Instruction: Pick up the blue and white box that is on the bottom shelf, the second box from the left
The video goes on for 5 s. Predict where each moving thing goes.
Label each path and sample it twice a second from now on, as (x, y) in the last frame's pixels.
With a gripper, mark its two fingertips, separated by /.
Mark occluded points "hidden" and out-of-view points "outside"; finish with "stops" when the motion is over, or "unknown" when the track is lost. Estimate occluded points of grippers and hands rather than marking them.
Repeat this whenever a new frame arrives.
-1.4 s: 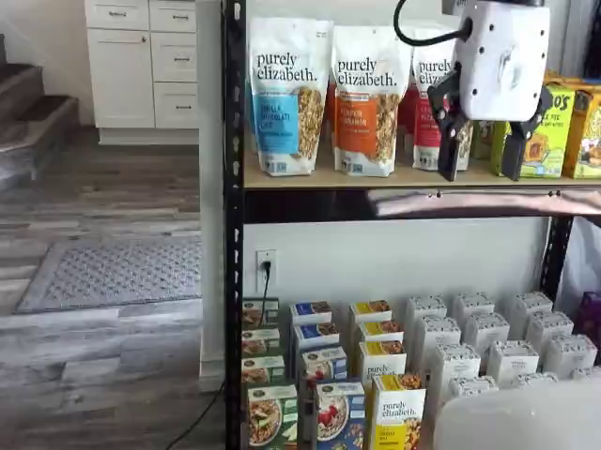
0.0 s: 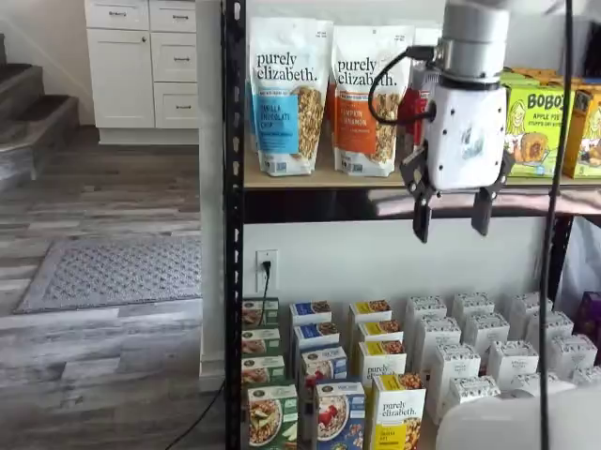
robot gripper: (422, 242)/(481, 234) (407, 277)/(462, 268) (395, 301)/(449, 294) (380, 322)/(431, 317) (365, 342)/(414, 338) (354, 356)/(401, 353) (347, 366)/(394, 363) (341, 373)/(387, 370) (336, 378)/(381, 373) (335, 380)/(379, 375) (334, 384)/(375, 379)

